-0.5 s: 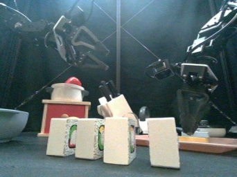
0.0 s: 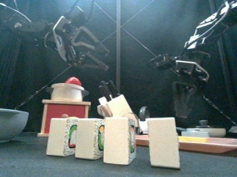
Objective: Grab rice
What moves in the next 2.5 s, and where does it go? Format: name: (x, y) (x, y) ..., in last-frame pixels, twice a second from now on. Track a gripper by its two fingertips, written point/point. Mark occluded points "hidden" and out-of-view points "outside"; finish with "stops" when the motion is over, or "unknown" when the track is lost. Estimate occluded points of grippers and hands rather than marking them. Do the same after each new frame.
right gripper: (184, 118)/(178, 116) (190, 127)/(186, 126) (191, 131)/(188, 129) (193, 135)/(191, 133) (194, 137)/(192, 135) (193, 137)/(192, 136)

